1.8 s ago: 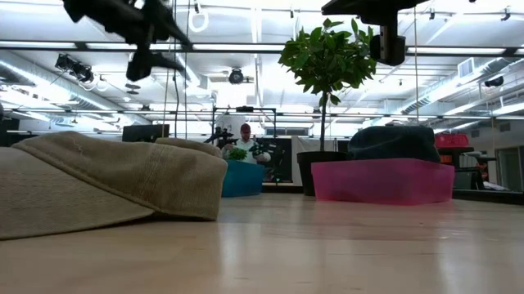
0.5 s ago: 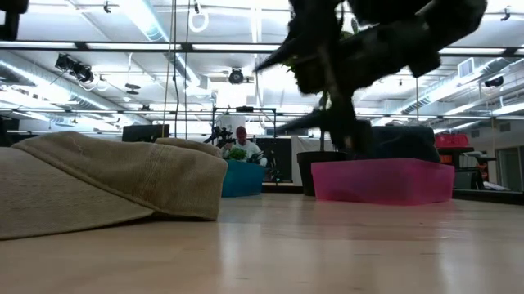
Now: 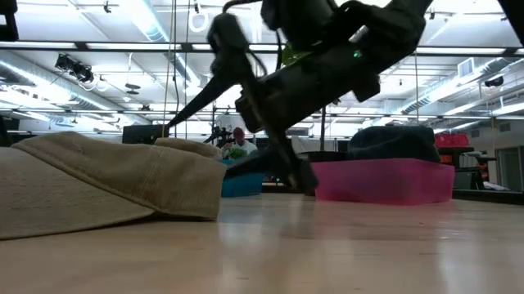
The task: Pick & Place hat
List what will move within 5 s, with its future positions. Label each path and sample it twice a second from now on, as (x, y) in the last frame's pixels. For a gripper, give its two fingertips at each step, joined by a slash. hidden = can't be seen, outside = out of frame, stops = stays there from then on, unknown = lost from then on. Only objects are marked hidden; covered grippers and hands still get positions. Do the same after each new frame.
tan baseball cap: (103, 183) (103, 183) (98, 166) (198, 109) (239, 36) hidden hidden hidden hidden hidden hidden
robot's left gripper: outside outside (18, 13)/outside outside outside outside outside outside outside outside outside
robot's right gripper: (178, 118)/(207, 170) (181, 151)/(214, 198) (181, 128)/(182, 130) outside outside outside outside outside outside outside outside

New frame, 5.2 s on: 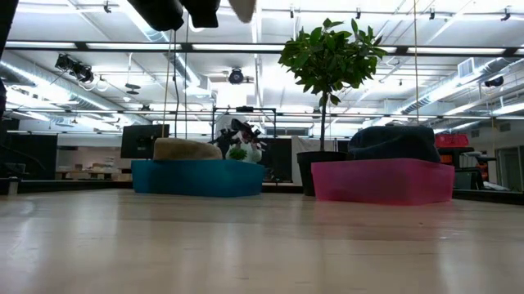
tan baseball cap: (243, 2) (265, 6) (288, 11) (278, 37) (249, 77) (222, 110) (210, 129) (206, 132) (204, 136) (197, 144) (193, 148)
robot's left gripper: outside outside outside outside (262, 22)/(262, 22) (241, 67)/(241, 67) (221, 97)/(221, 97) (218, 101)/(218, 101) (217, 105)/(217, 105) (202, 123)/(202, 123) (196, 136)/(196, 136)

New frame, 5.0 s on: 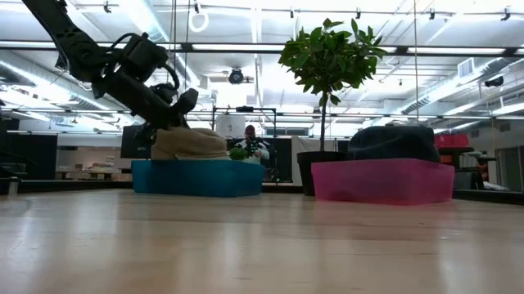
robot's left gripper: (196, 136)/(196, 136) (192, 146)/(193, 146) (195, 144)/(203, 136) (181, 136)/(194, 124) (175, 98)/(184, 87) (194, 32)/(193, 20) outside outside outside outside outside

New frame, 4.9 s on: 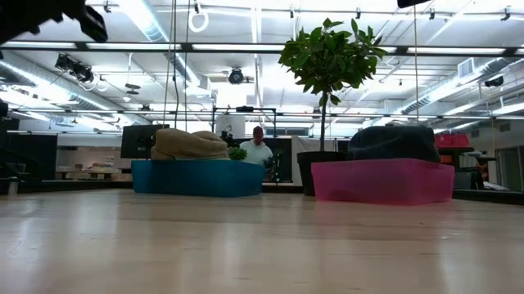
robot's left gripper: outside outside (128, 66)/(128, 66) (129, 73)/(129, 73) (129, 62)/(129, 62) stops

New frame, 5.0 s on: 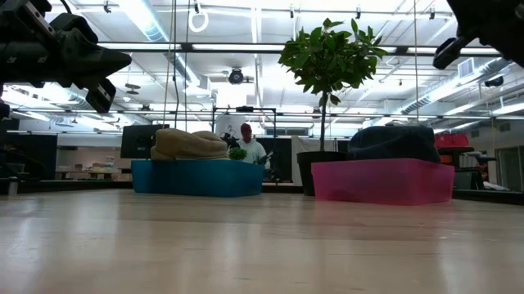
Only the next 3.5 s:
robot's right gripper: outside (432, 5)/(432, 5) (414, 45)/(414, 45) (418, 65)/(418, 65) (415, 68)/(415, 68) (411, 73)/(411, 73) stops

